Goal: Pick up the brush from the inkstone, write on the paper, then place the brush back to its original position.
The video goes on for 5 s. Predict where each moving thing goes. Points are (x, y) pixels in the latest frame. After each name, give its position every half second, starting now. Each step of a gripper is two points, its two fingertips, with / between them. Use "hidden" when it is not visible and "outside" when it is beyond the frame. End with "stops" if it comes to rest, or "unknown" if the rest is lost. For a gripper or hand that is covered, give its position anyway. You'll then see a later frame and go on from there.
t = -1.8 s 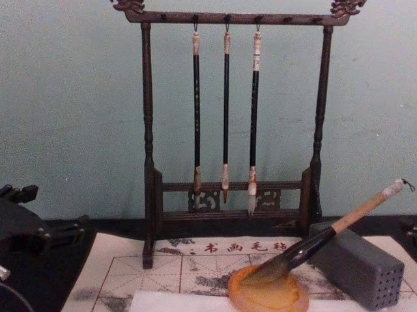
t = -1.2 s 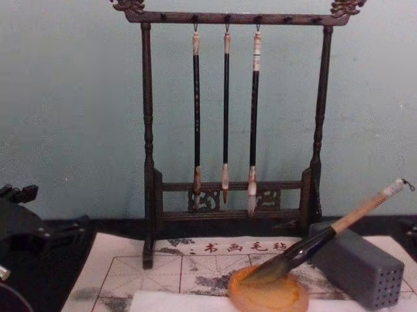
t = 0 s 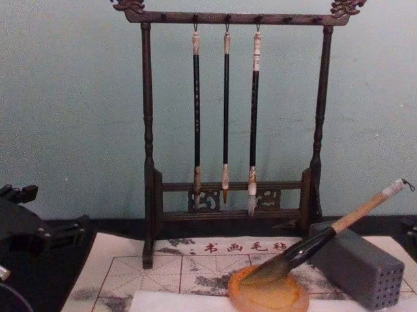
right gripper: (401, 228)/(416, 203) (401, 228)/(416, 203) (393, 225)/(416, 207) (384, 222)/(416, 211) (373, 211)/(411, 211) (358, 196)/(401, 207) (342, 189)/(386, 208) (340, 186)/(384, 208) (340, 185)/(383, 208) (341, 188)/(382, 208) (348, 195)/(369, 206)

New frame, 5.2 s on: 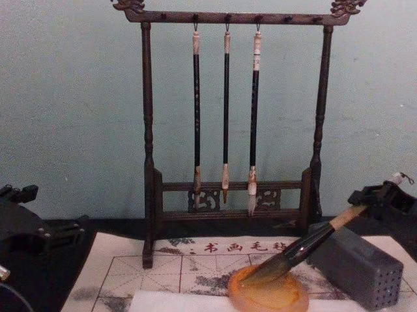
large calligraphy brush with wooden handle: (321, 233) (320, 233) (320, 226) (323, 211) (328, 201) (333, 190) (332, 181) (305, 183) (276, 196) (253, 221) (233, 224)
right gripper: (351, 198)/(362, 205) (352, 199)/(362, 205) (350, 189)/(360, 196) (348, 168)/(357, 174) (352, 156)/(360, 161) (355, 144)/(363, 148) (352, 132)/(360, 136) (320, 130)/(328, 133) (286, 140)/(295, 140) (259, 166)/(271, 165) (238, 169)/(250, 168)

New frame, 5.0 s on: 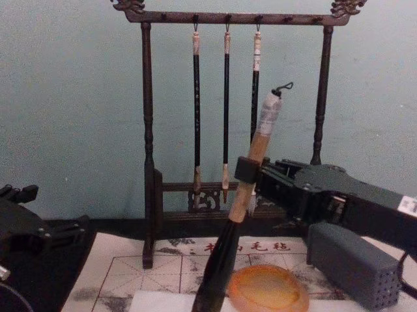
large calligraphy brush with wooden handle: (233, 224) (228, 231) (225, 236) (225, 241) (231, 250) (246, 258) (262, 242) (279, 211) (296, 181) (310, 185) (314, 204)
right gripper: (238, 169)/(250, 168) (232, 175)/(244, 173) (228, 181)/(240, 178) (227, 186)/(239, 183) (233, 196)/(245, 193) (248, 204)/(260, 200) (267, 187)/(278, 185) (287, 157)/(296, 157) (307, 127)/(315, 129) (324, 133)/(333, 136) (333, 155)/(342, 160)

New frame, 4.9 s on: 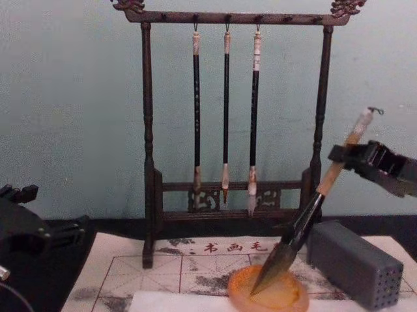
large calligraphy brush with wooden handle: (313, 203) (318, 208) (320, 214) (319, 221) (319, 225) (319, 229) (320, 232) (320, 234) stops
right gripper: (331, 153)/(340, 158) (340, 162)/(349, 169) (346, 172)/(355, 179) (346, 180)/(355, 188) (346, 186)/(355, 193) (347, 190)/(357, 197) (349, 194)/(359, 201) (349, 194)/(363, 204) (345, 188)/(370, 206) (340, 182)/(377, 208) (347, 184)/(388, 209)

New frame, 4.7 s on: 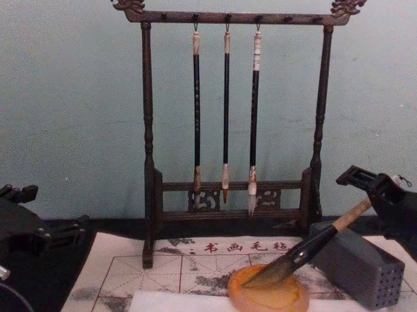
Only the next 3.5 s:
right gripper: (339, 180)/(379, 209) (352, 187)/(394, 209) (359, 201)/(405, 211) (357, 221)/(411, 215) (356, 225)/(413, 216) stops

